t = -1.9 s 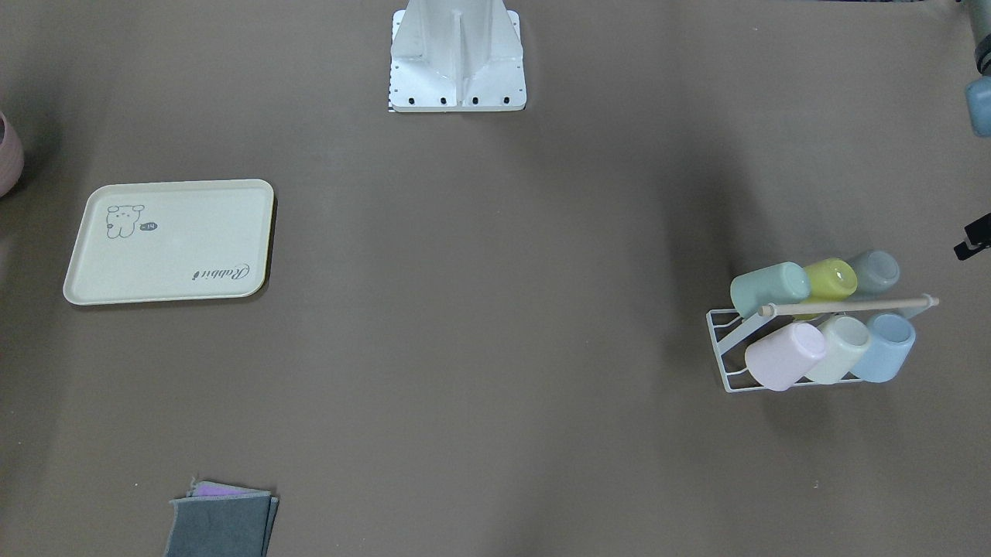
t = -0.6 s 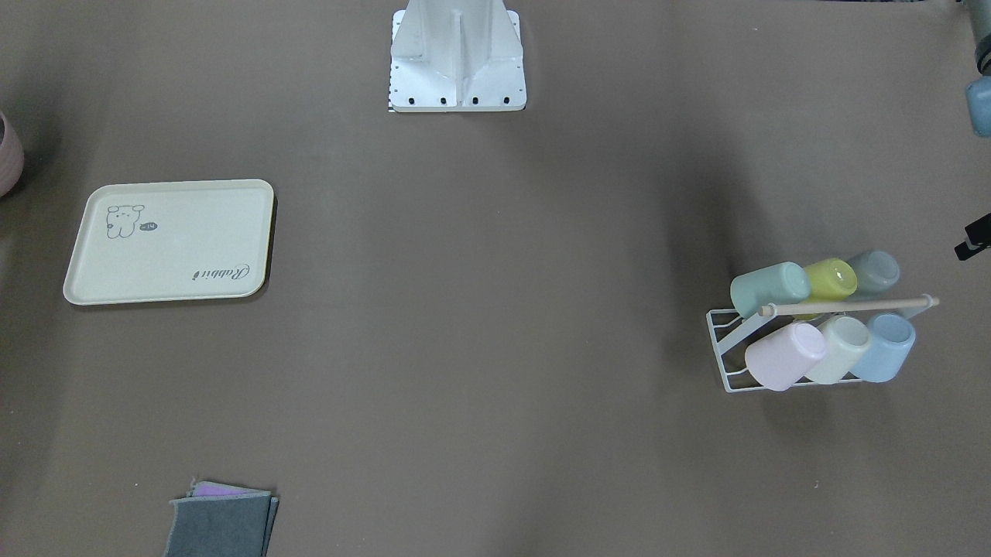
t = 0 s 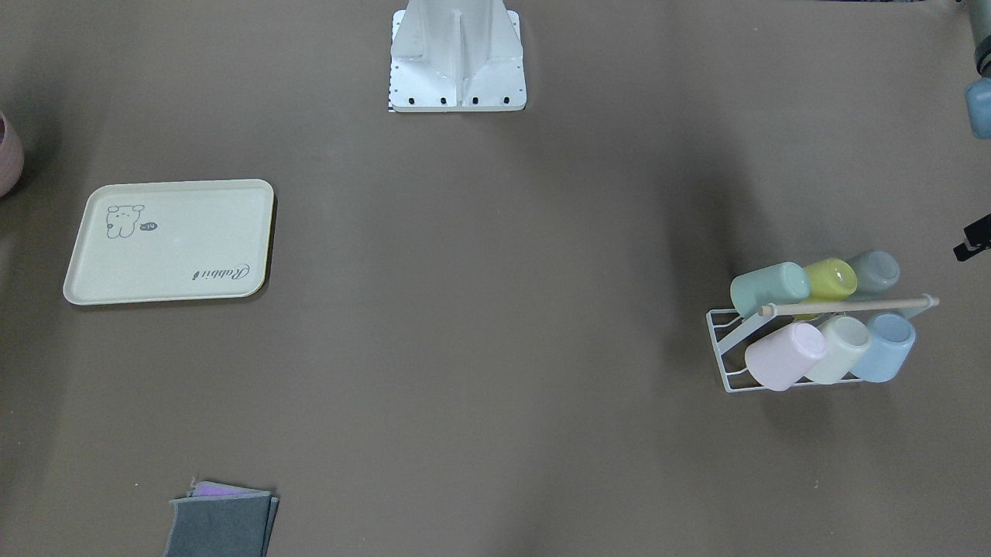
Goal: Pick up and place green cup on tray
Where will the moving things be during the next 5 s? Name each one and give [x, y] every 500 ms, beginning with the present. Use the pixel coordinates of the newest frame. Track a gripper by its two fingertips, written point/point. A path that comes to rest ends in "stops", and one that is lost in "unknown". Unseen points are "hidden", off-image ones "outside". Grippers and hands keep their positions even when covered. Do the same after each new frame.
robot's left gripper: outside/[958, 256] outside/[968, 261] outside/[956, 263] outside/[942, 255] [975, 233]/[904, 224] [878, 229]/[811, 205] [888, 249]/[826, 215] [855, 261]/[817, 228] [816, 259]/[795, 232] [793, 264]/[817, 245] [744, 265]/[786, 249]
robot's right gripper: outside outside outside outside outside outside outside outside [75, 232]/[36, 225] [100, 216]/[53, 216] [97, 216]/[51, 217]

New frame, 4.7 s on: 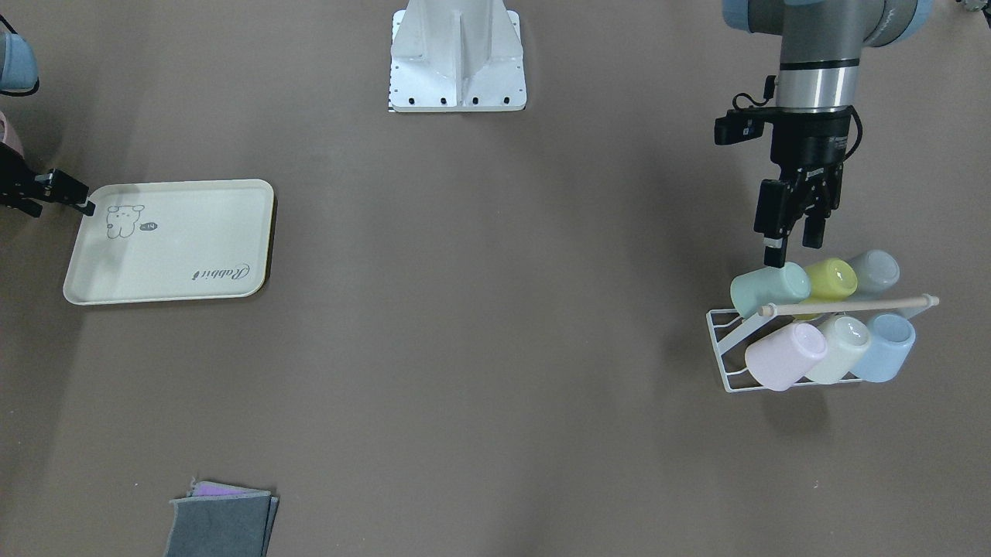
cream tray with rabbit print: [170, 241] [170, 241] [170, 241] [170, 241] [170, 241] [168, 243] [165, 246] [170, 262] [192, 292] [213, 322] [298, 331]
robot's left gripper: [776, 265]/[811, 248] [729, 263]/[773, 248] [725, 258]/[772, 242] [730, 246]/[777, 227] [743, 245]/[788, 221] [750, 251]/[795, 227] [734, 263]/[779, 239] [740, 274]/[785, 248] [743, 286]/[786, 259] [759, 297]/[801, 269] [760, 310]/[801, 281]
robot's right gripper: [98, 213]/[50, 214] [96, 220]/[50, 221] [93, 231]/[57, 231] [93, 240]/[65, 240] [97, 249]/[74, 250] [90, 249]/[78, 250] [81, 249]/[78, 249] [82, 261]/[80, 261] [93, 293]/[90, 293] [120, 320]/[117, 320] [195, 337]/[192, 338]

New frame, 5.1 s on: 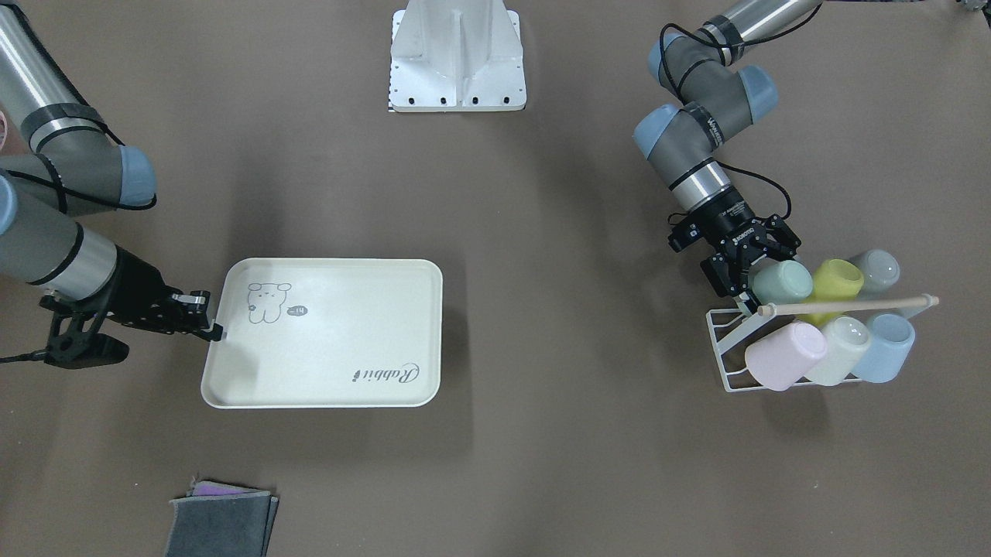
green cup: [776, 283] [776, 283] [777, 283] [781, 282] [793, 277] [779, 265] [766, 254] [730, 255] [681, 266] [620, 287] [560, 308]
cream tray with rabbit print: [324, 333] [369, 321] [415, 309] [455, 300] [471, 297] stops
robot's left gripper: [761, 312]/[802, 283] [769, 313]/[801, 290] [770, 310]/[802, 288] [778, 308]/[814, 285] [787, 301]/[827, 277] [788, 283]/[831, 259] [767, 269]/[809, 251] [740, 267]/[755, 260] [705, 279]/[678, 275] [641, 322]/[602, 311] [591, 340]/[548, 323]
robot's right gripper: [221, 335]/[218, 335] [302, 310]/[299, 310] [342, 305]/[340, 306] [367, 310]/[365, 310] [377, 305]/[374, 305] [378, 304]/[372, 305] [384, 299]/[340, 307] [311, 304]/[260, 310] [182, 299]/[134, 298] [59, 280]/[9, 276] outside

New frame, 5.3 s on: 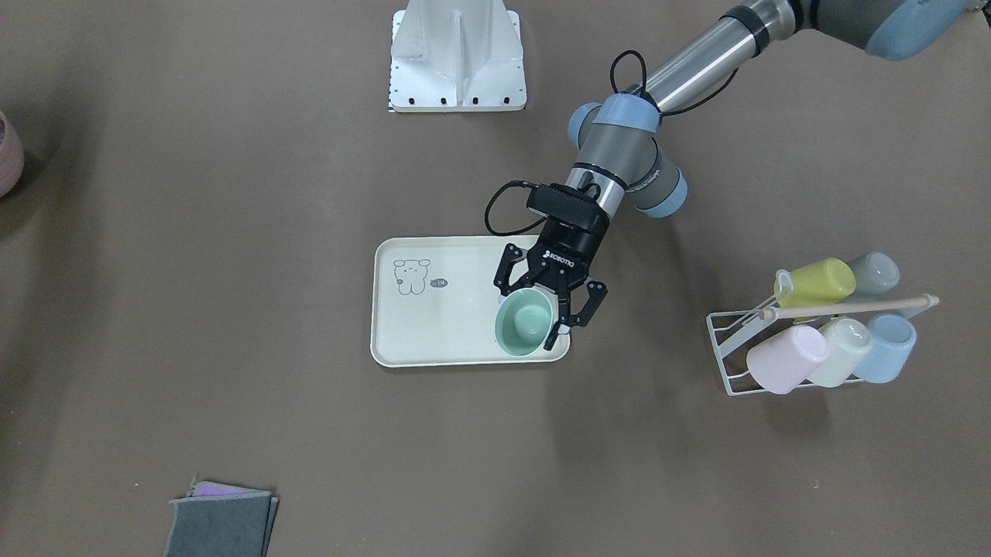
green cup: [526, 320] [510, 312] [494, 303] [478, 294] [472, 290] stops
robot's left gripper: [546, 345]/[504, 324] [481, 306]/[444, 283] [478, 301]/[443, 282] [493, 308]/[457, 294] [490, 306]/[453, 293] stops

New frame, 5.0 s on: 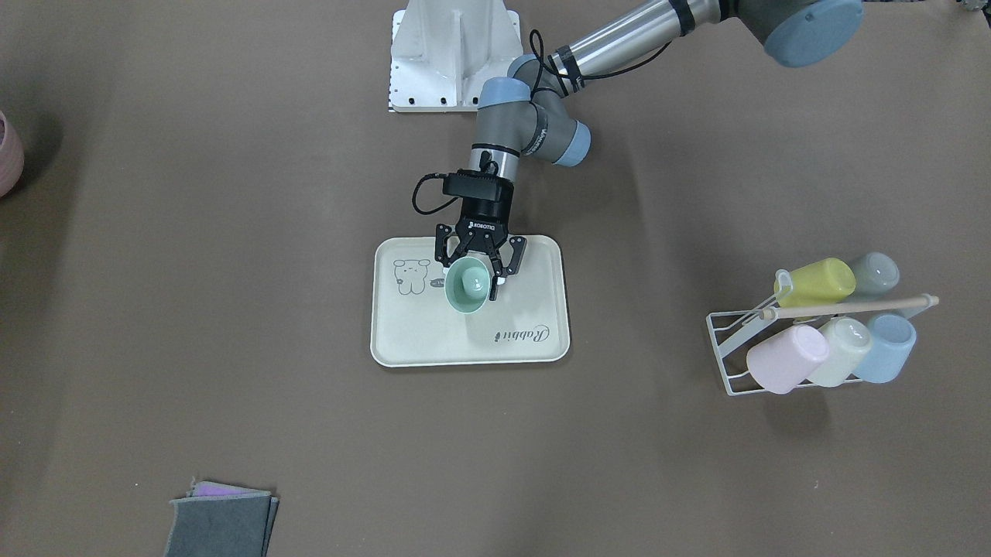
robot's left gripper: [489, 298]/[452, 291] [490, 298]/[452, 292] [500, 298]/[453, 292] [504, 295]/[452, 290] [502, 284]/[448, 278] [523, 263]/[466, 254] [631, 291]/[568, 271] [775, 322]/[704, 296] [979, 308]/[898, 297] outside outside

